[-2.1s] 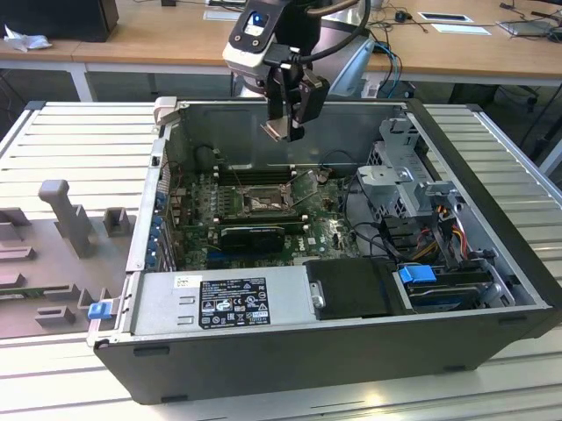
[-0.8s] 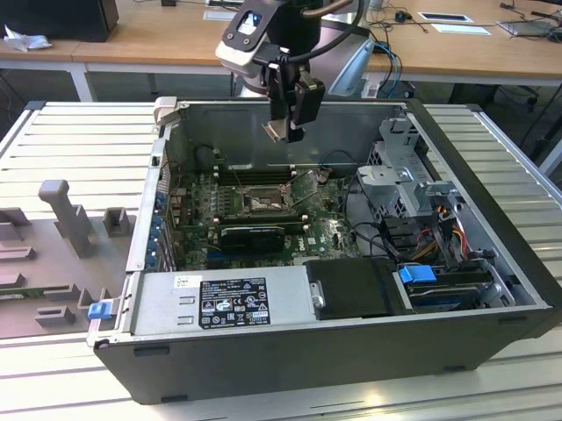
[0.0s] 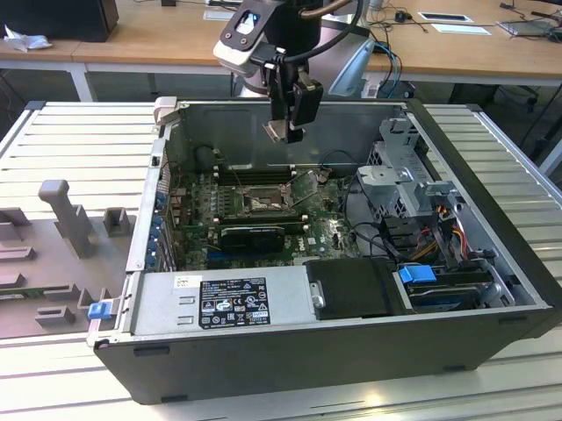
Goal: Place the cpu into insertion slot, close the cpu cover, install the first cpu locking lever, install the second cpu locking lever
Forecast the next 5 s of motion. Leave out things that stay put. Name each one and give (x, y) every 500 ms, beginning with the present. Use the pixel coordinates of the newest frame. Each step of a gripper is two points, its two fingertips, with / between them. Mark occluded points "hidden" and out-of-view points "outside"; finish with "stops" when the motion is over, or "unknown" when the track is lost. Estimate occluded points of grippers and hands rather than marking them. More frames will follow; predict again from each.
silver square cpu: (282, 130) (282, 132) (282, 133) (282, 134) (282, 135) (282, 137) (282, 138) stops
gripper: (293, 142)/(280, 124) (293, 144)/(280, 126) (292, 145)/(280, 127) (292, 146)/(280, 128) (292, 147)/(280, 129) (291, 149)/(280, 131) (291, 150)/(280, 132) stops

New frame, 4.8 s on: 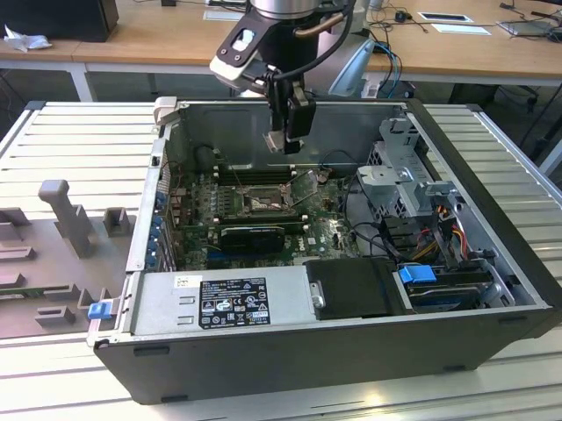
silver square cpu: (282, 141) (282, 143) (281, 146) (281, 148) (281, 149) (281, 151) (280, 152) (279, 154) (278, 156) stops
gripper: (290, 154)/(281, 135) (289, 157)/(280, 138) (287, 159)/(280, 140) (287, 160)/(280, 141) (286, 162)/(280, 143) (285, 163)/(279, 144) (285, 165)/(279, 146) (284, 166)/(279, 147) (283, 168)/(278, 149) (280, 170)/(276, 151) (279, 172)/(275, 153)

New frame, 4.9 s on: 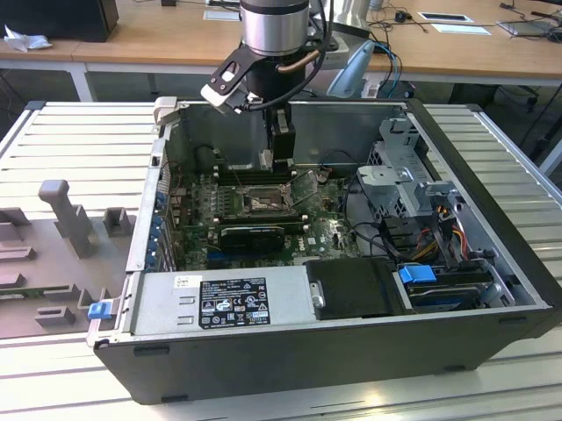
silver square cpu: (277, 160) (276, 161) (276, 161) (276, 162) (275, 165) (274, 167) (274, 169) (273, 172) (271, 177) (270, 182) (268, 188)
gripper: (280, 171)/(276, 153) (279, 173)/(275, 154) (279, 174)/(276, 155) (278, 175)/(276, 157) (278, 176)/(276, 158) (277, 178)/(276, 159) (277, 180)/(276, 161) (275, 185)/(273, 167) (275, 191)/(273, 173) (272, 197)/(270, 179) (270, 202)/(267, 183)

